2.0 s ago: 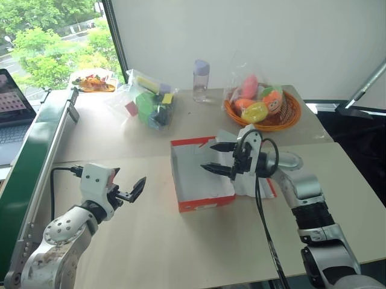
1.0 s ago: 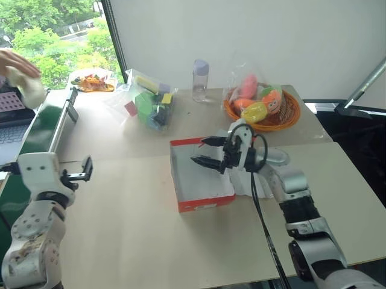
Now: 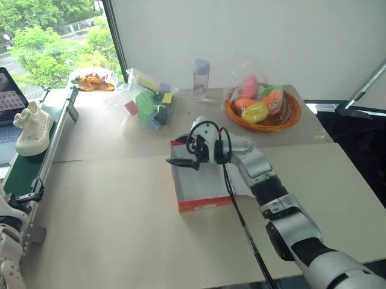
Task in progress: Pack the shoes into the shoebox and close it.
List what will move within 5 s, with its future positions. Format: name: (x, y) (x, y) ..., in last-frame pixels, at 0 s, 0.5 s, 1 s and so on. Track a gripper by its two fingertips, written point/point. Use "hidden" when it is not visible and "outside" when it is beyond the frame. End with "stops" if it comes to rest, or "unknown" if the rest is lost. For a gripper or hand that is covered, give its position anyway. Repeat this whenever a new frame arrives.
cream clog shoe: (34, 131) (21, 157) (12, 175) (24, 166) (100, 115) (171, 121) (186, 138) (183, 139) (199, 133) (217, 143) (214, 167)
left gripper: (1, 180)/(39, 178) (0, 168)/(21, 166) (3, 170)/(25, 171) (23, 159)/(36, 161) (100, 113)/(111, 115) (171, 122)/(181, 124) (186, 137)/(197, 138) (180, 143)/(192, 148) (167, 149)/(184, 165) (147, 163)/(163, 186) (159, 171)/(176, 194)
right gripper: (174, 140)/(166, 160) (174, 142)/(166, 163) (177, 143)/(168, 165) (178, 140)/(168, 159) (184, 124)/(172, 130) (192, 112)/(186, 115) (192, 113)/(188, 116) (187, 119)/(186, 123) (202, 113)/(201, 116) (212, 125)/(211, 128) (205, 151)/(204, 154)

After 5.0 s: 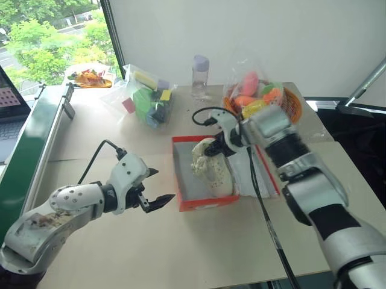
cream clog shoe: hidden hidden hidden hidden hidden hidden (50, 89) (45, 108) (34, 132) (24, 155) (23, 166)
left gripper: (159, 171)/(176, 194) (159, 172)/(176, 196) (141, 168)/(161, 187) (118, 162)/(143, 176) (43, 173)/(78, 174) (24, 175)/(60, 174) (27, 167)/(62, 165) (24, 166)/(58, 164) (16, 169)/(50, 169) (7, 172)/(42, 175) (15, 176)/(38, 178)
right gripper: (205, 151)/(204, 154) (203, 154)/(201, 157) (196, 144)/(191, 154) (190, 133)/(182, 151) (169, 133)/(162, 154) (169, 140)/(160, 161) (175, 142)/(167, 161) (171, 143)/(163, 164) (170, 148)/(163, 170) (169, 152)/(163, 175) (173, 152)/(167, 175)

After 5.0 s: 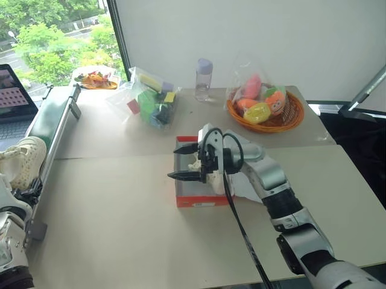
cream clog shoe: (23, 166) (75, 125) (166, 119) (186, 123) (188, 123) (193, 148) (195, 167) (191, 173) stops
left gripper: (15, 176)/(38, 178) (68, 139)/(87, 140) (157, 131)/(173, 135) (172, 139)/(187, 143) (163, 143)/(186, 160) (162, 168)/(179, 191) (160, 185)/(174, 212) (160, 191)/(173, 219) (162, 194)/(175, 222) (164, 193)/(177, 222) (165, 183)/(177, 212)
right gripper: (173, 152)/(167, 175) (174, 130)/(163, 144) (183, 110)/(177, 113) (191, 109)/(189, 114) (197, 109)/(195, 113) (195, 133)/(193, 137) (191, 153)/(189, 156) (187, 162)/(185, 166) (191, 159)/(190, 168) (194, 137)/(189, 158) (221, 136)/(208, 147)

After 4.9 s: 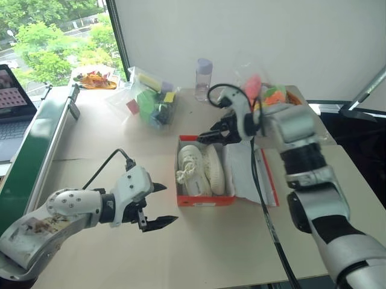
red shoebox with hinged lid: (223, 170) (223, 170) (223, 170) (223, 170) (225, 167) (227, 155) (204, 164) (203, 169) (201, 170) (203, 169) (205, 168)
left gripper: (167, 188)/(179, 217) (159, 163)/(171, 189) (161, 154)/(171, 181) (162, 148)/(171, 176) (158, 146)/(167, 175) (155, 145)/(164, 175) (148, 148)/(159, 176) (147, 153)/(160, 180) (144, 159)/(159, 186) (140, 165)/(156, 191) (132, 179)/(152, 197)
right gripper: (210, 129)/(197, 140) (266, 164)/(253, 178) (266, 202)/(261, 207) (251, 215)/(248, 217) (245, 191)/(244, 193) (263, 163)/(261, 165) (220, 151)/(218, 154) (182, 165)/(180, 167) (181, 167)/(179, 170) (199, 156)/(196, 171) (243, 158)/(234, 173)

